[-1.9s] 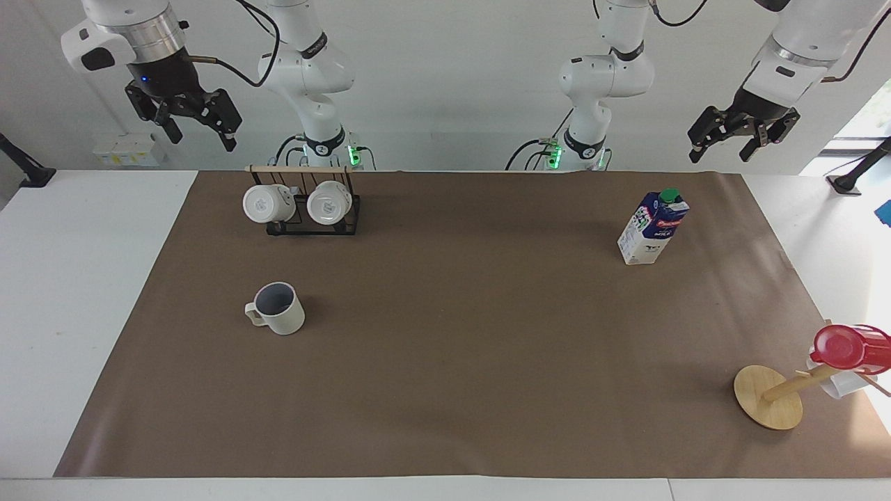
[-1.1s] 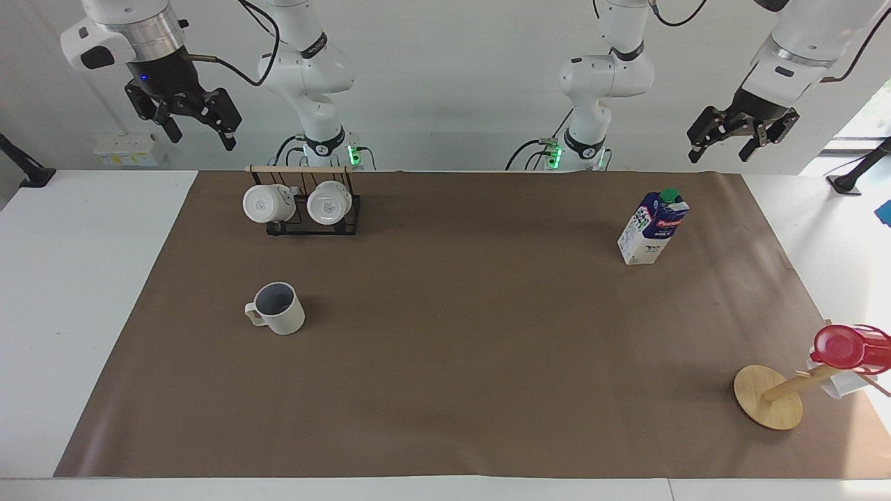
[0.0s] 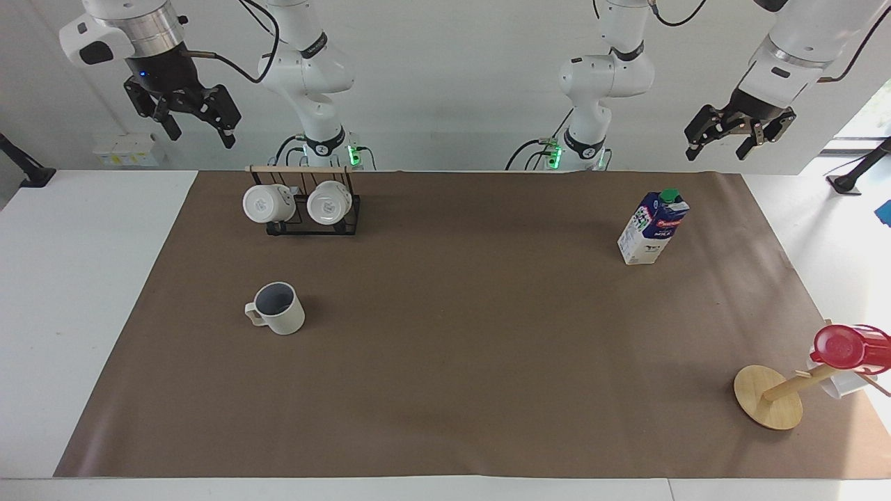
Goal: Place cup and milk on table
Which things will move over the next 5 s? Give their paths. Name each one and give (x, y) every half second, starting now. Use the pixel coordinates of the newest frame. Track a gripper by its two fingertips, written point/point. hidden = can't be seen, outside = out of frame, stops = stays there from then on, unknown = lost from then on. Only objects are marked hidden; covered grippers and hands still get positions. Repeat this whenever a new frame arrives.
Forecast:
white mug with dark interior: (278, 308) (278, 308) (278, 308) (278, 308) (278, 308) (278, 308) (278, 308) (278, 307) (280, 305) (282, 301) (321, 288)
robot's left gripper: (694, 156)/(740, 155) (690, 152)/(737, 152) (691, 149)/(738, 149) (691, 149)/(738, 149) (693, 149)/(739, 149) (686, 146)/(731, 146) (678, 153)/(721, 153) (670, 160)/(713, 160) (665, 169)/(706, 169) (660, 183)/(700, 181) (656, 191)/(695, 189)
robot's right gripper: (178, 137)/(228, 145) (178, 139)/(228, 147) (180, 166)/(231, 173) (204, 224)/(252, 230) (242, 272)/(288, 275) (264, 285)/(306, 286) (271, 291)/(312, 292) (285, 300)/(310, 300) (296, 301)/(298, 301) (298, 295)/(300, 295) (359, 276)/(361, 276)

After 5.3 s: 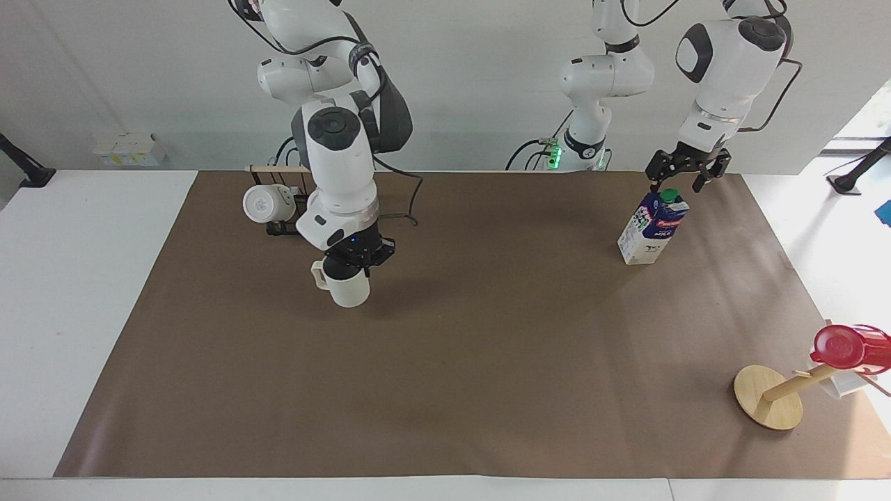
white mug with dark interior: (344, 281) (440, 256) (460, 253) (480, 255) stops
blue and white milk carton: (651, 228) (651, 228) (651, 228) (651, 228) (652, 228) (653, 228) (650, 224) (624, 223) (601, 224) (568, 232) (551, 238)
robot's left gripper: (654, 195)/(692, 193) (650, 204)/(688, 203) (649, 207)/(686, 205) (651, 212)/(679, 210) (653, 212)/(675, 212) (657, 210)/(673, 209) (657, 205)/(673, 203) (625, 203)/(642, 200) (595, 203)/(612, 201) (562, 215)/(578, 213) (547, 224)/(562, 222)
robot's right gripper: (398, 260)/(400, 260) (457, 253)/(459, 253) (488, 249)/(490, 249) (497, 255)/(498, 255) (495, 258)/(504, 258) (484, 253)/(522, 255) (430, 231)/(474, 232) (332, 205)/(379, 209) (256, 185)/(304, 190) (228, 170)/(278, 177) (219, 174)/(270, 177)

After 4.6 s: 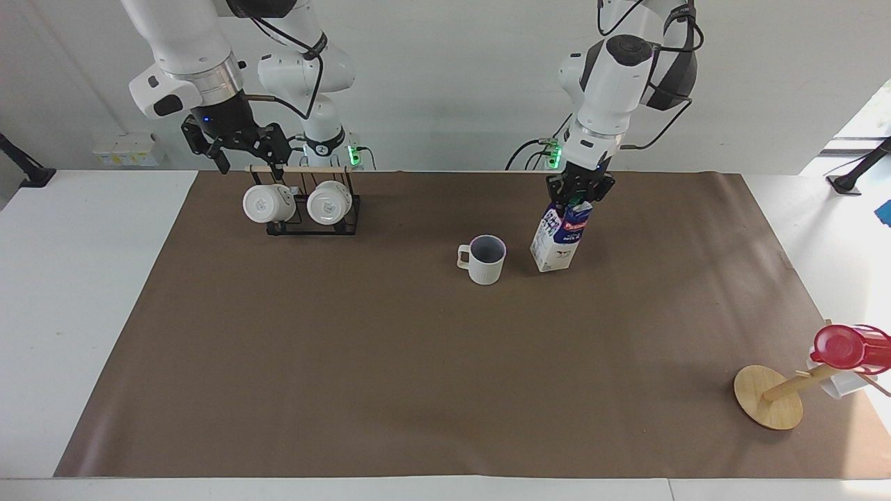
blue and white milk carton: (561, 234) (549, 239) (545, 243) (542, 247) stops
robot's left gripper: (559, 218)/(575, 216) (546, 224)/(561, 222) (543, 231)/(559, 229) (540, 231)/(559, 229) (532, 228)/(566, 224) (545, 206)/(586, 200) (631, 176)/(677, 171) (690, 160)/(736, 155) (684, 155)/(731, 151) stops

